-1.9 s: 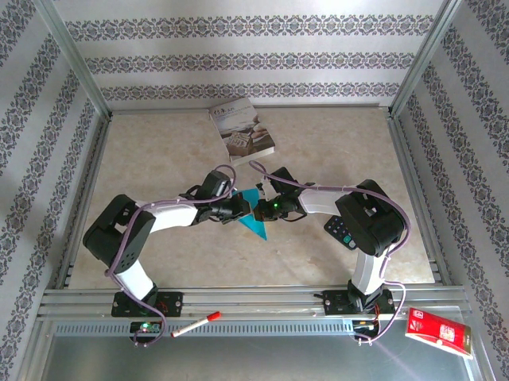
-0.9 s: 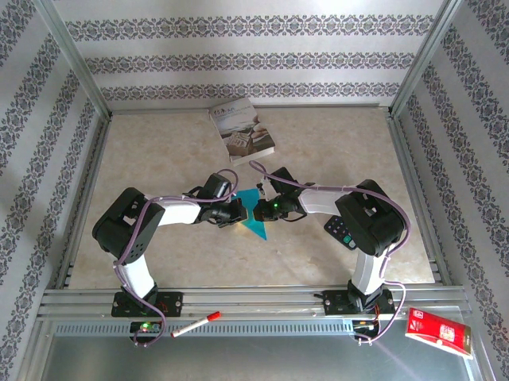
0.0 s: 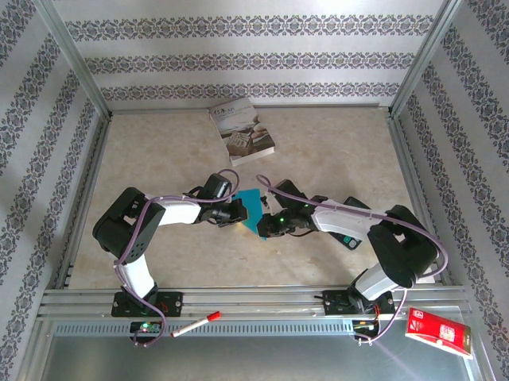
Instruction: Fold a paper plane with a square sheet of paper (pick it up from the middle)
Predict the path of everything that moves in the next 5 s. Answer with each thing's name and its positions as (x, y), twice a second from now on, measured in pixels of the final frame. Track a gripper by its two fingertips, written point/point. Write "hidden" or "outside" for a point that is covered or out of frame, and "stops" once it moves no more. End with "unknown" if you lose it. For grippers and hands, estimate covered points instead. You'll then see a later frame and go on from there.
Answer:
robot's left gripper: (246, 218)/(246, 218) (246, 218)/(246, 218) (247, 218)/(247, 218) (247, 218)/(247, 218) (247, 218)/(247, 218) (247, 218)/(247, 218) (246, 216)/(247, 216) (255, 227)/(255, 227) (257, 232)/(257, 232) stops

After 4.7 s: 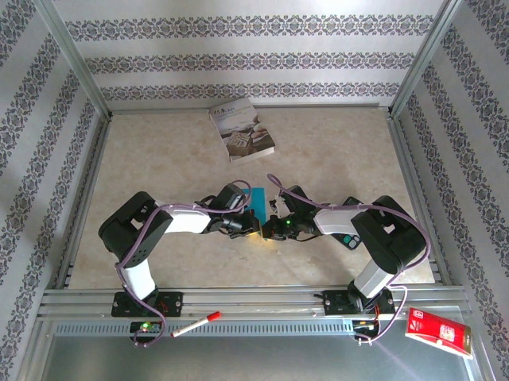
blue folded paper: (252, 208) (253, 208) (254, 208) (254, 212) (255, 223) (255, 225) (255, 224) stops
robot's left gripper: (259, 230)/(259, 230) (258, 228)/(258, 228) (249, 216)/(249, 216) (237, 206)/(237, 206) (234, 208)/(236, 207) (246, 233)/(246, 233) (249, 236)/(249, 236) (250, 235)/(250, 235) (250, 235)/(250, 235) (250, 232)/(250, 232) (245, 214)/(250, 213)
robot's right gripper: (263, 236)/(263, 236) (263, 237)/(263, 237) (264, 236)/(264, 236) (266, 236)/(266, 236) (266, 248)/(268, 249) (260, 238)/(261, 238) (255, 244)/(256, 244) (262, 248)/(262, 248) (269, 253)/(269, 253) (276, 254)/(277, 255) (265, 223)/(266, 223)

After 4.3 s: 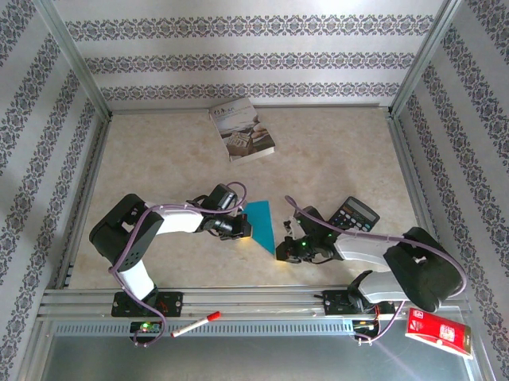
robot's left gripper: (250, 235)/(250, 235) (250, 223)/(253, 222) (235, 222)/(242, 220) (236, 230)/(244, 227) (239, 229)/(246, 226) (242, 225)/(247, 223) (241, 224)/(247, 221) (243, 222)/(249, 219) (245, 221)/(250, 219) (247, 219)/(250, 219) (248, 218)/(248, 218)
robot's right gripper: (276, 258)/(276, 258) (262, 228)/(263, 229) (267, 225)/(267, 225) stops

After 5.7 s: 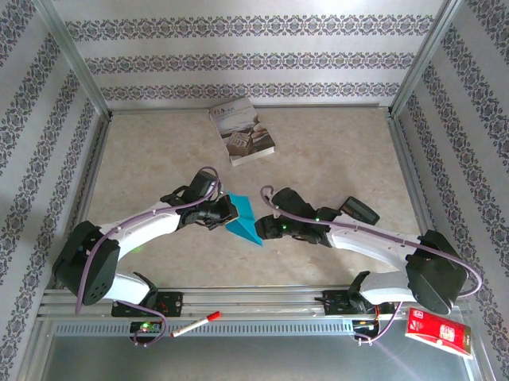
blue folded paper: (243, 217) (243, 222) (245, 224) (245, 224) (245, 224) (246, 224) (249, 223) (252, 223) stops
robot's left gripper: (237, 216)/(237, 216) (238, 220)/(238, 220) (239, 222)/(239, 222) (240, 222)/(240, 222) (240, 222)/(240, 222) (241, 222)/(241, 222) (236, 219)/(242, 216) (233, 222)/(238, 220) (247, 221)/(248, 221) (248, 225)/(248, 225) (245, 222)/(246, 222)
robot's right gripper: (258, 227)/(272, 222) (248, 241)/(259, 234) (248, 235)/(257, 230) (250, 237)/(257, 233) (252, 236)/(257, 234) (254, 235)/(255, 234) (261, 237)/(261, 237) (264, 237)/(264, 237) (268, 237)/(268, 237) (268, 237)/(268, 237) (263, 234)/(263, 234)

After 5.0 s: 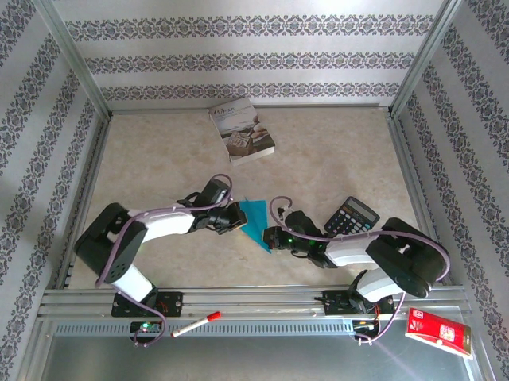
blue folded paper: (255, 222) (251, 223) (246, 223) stops
robot's left gripper: (245, 222)/(246, 222) (236, 222)/(236, 222) (237, 227)/(237, 227) (238, 226)/(238, 226) (238, 226)/(238, 226) (238, 226)/(238, 226) (237, 225)/(237, 225) (239, 218)/(241, 217) (244, 220)/(245, 219) (257, 217)/(260, 216) (255, 219)/(257, 218)
robot's right gripper: (263, 234)/(263, 234) (253, 235)/(253, 235) stops

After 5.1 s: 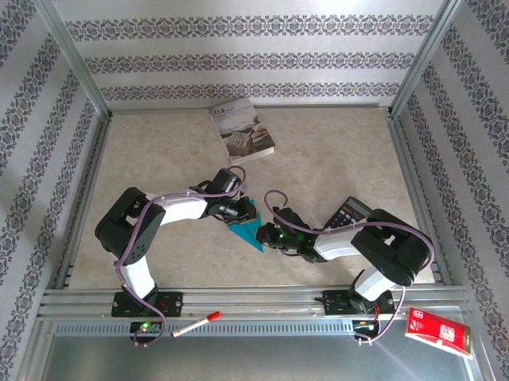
robot's left gripper: (254, 219)/(256, 218) (258, 213)/(262, 211) (260, 212)/(264, 210) (255, 214)/(259, 212) (252, 214)/(256, 212) (253, 209)/(257, 208) (257, 215)/(261, 213) (258, 215)/(262, 213) (255, 215)/(259, 214) (250, 219)/(254, 217) (250, 219)/(254, 218)

